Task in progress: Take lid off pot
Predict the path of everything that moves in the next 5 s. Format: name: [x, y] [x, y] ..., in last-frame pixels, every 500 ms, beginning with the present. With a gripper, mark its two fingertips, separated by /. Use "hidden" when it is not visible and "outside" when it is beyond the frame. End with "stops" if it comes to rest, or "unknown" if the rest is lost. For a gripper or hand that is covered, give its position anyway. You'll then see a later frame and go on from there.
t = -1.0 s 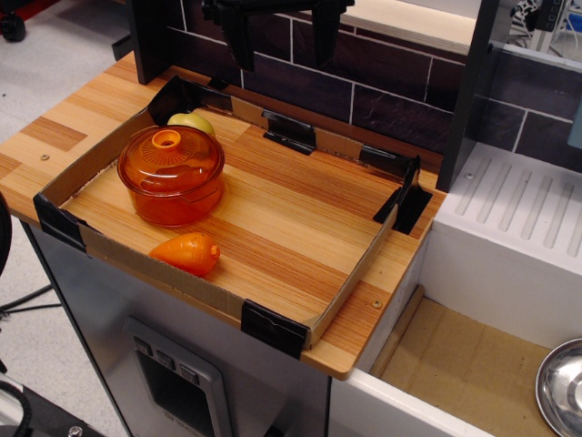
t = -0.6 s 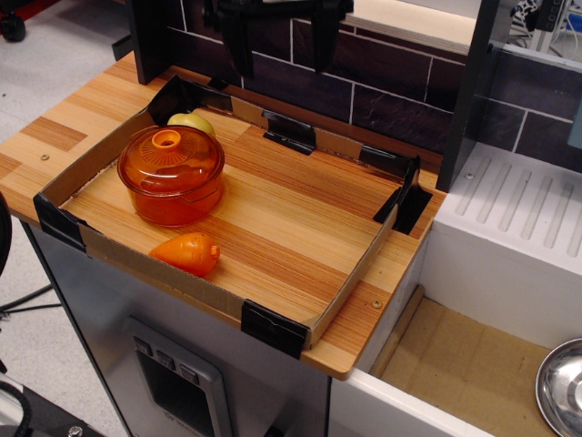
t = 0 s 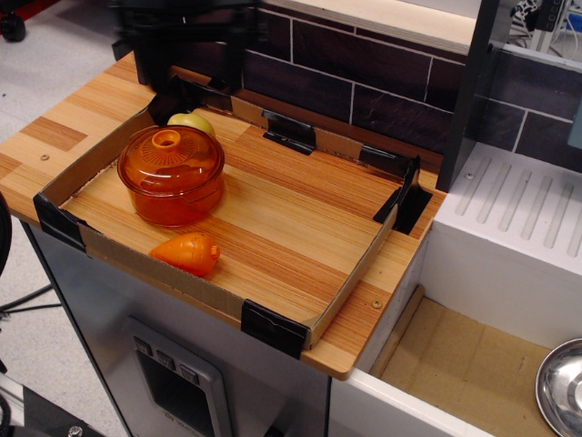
transparent orange pot lid: [171, 158] [171, 158] [171, 158] [171, 159] [174, 159] [183, 144] [254, 127] [282, 174] [306, 207] stops
black robot gripper: [158, 92]/[232, 91] [122, 121]/[194, 124] [129, 132]/[197, 134] [133, 154]/[194, 158] [150, 158]/[184, 159] [160, 141]/[196, 141] [232, 122]/[271, 122] [264, 170]/[301, 171] [290, 204]/[325, 205] [272, 170]/[327, 167] [246, 114]/[318, 105]

